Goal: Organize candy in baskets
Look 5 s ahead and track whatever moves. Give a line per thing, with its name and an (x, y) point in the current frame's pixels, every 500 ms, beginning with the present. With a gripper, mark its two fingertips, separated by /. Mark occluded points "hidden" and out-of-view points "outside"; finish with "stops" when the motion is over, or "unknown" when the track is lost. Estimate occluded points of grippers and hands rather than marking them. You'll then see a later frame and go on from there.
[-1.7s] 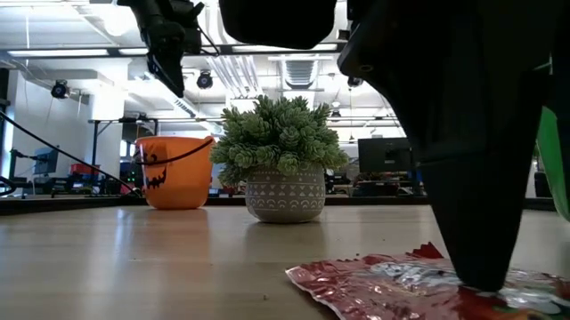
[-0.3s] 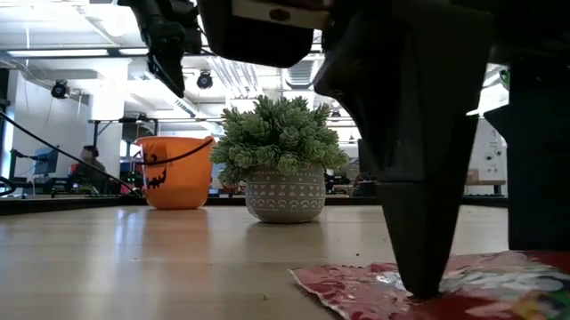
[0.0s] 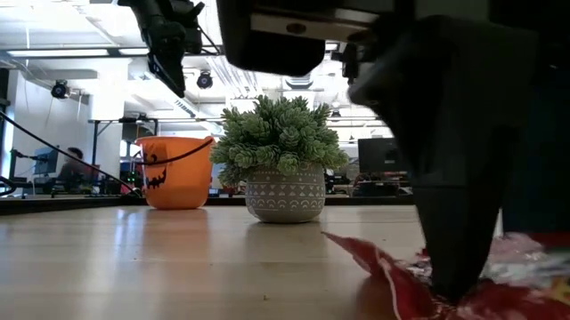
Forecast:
red candy packet: (463, 280) (454, 198) (394, 84) (324, 7) (302, 17) (296, 40) (290, 50) (284, 49) (279, 52) (273, 47) (271, 47)
robot's left gripper: (183, 96)/(183, 90) (183, 96)/(184, 90) (183, 96)/(184, 90) (185, 95)/(185, 90) (188, 94)/(190, 89) (224, 62)/(223, 52) (238, 45)/(237, 34) (257, 50)/(255, 38) (264, 41)/(262, 29) stops
robot's right gripper: (444, 249)/(494, 251) (456, 194)/(458, 194) (394, 47)/(395, 47) outside (307, 21)/(307, 21) (302, 45)/(302, 46) (281, 41)/(282, 41) (281, 45)/(281, 45) (279, 48)/(279, 48) (274, 43)/(274, 43) (270, 39)/(270, 39)

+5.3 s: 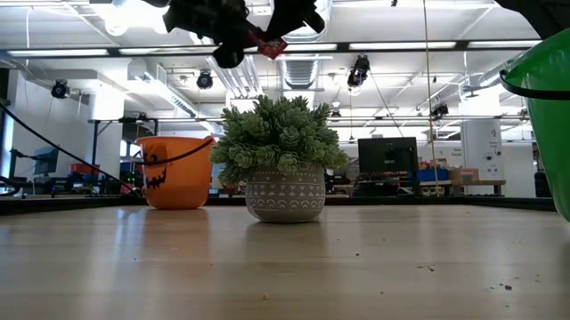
red candy packet: (270, 46) (270, 46) (266, 56) (215, 97) (187, 106) (185, 126) hidden hidden hidden hidden hidden
robot's left gripper: (264, 40)/(263, 35) (263, 38)/(263, 38) (262, 47)/(262, 47) (217, 87)/(217, 87) (191, 98)/(191, 98) (189, 99)/(189, 98) (173, 100)/(172, 96) (161, 80)/(158, 72) (109, 55)/(100, 43) (23, 53)/(1, 34) outside
robot's right gripper: (269, 38)/(269, 38) (269, 38)/(269, 38) (266, 35)/(273, 40) (290, 42)/(296, 48) (298, 47)/(304, 52) (298, 47)/(304, 52) (298, 47)/(304, 52) (306, 51)/(311, 55) (311, 53)/(318, 58) (307, 47)/(316, 54) (303, 40)/(313, 49)

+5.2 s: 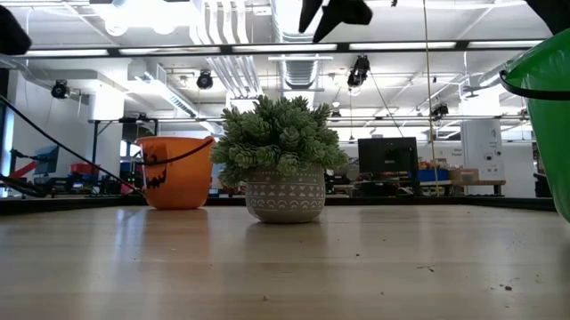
robot's right gripper: (304, 32)/(315, 41) (322, 2)/(335, 14) outside/(337, 2) outside/(337, 2) outside outside outside outside outside outside outside

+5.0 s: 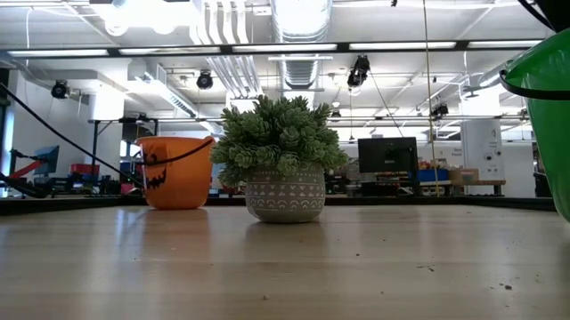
dark brown wrapped candy: hidden hidden hidden hidden hidden (251, 7) (314, 7) hidden hidden hidden hidden

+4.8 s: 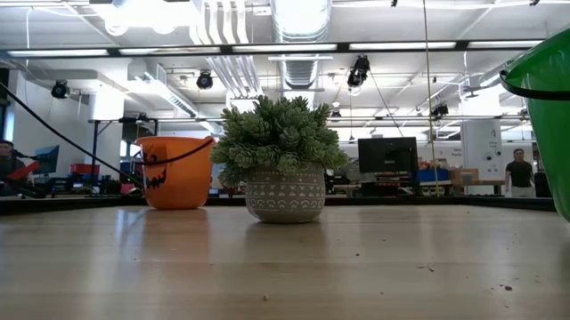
robot's left gripper: outside outside outside outside outside outside outside outside (114, 31)/(118, 19) (127, 35)/(122, 16) outside

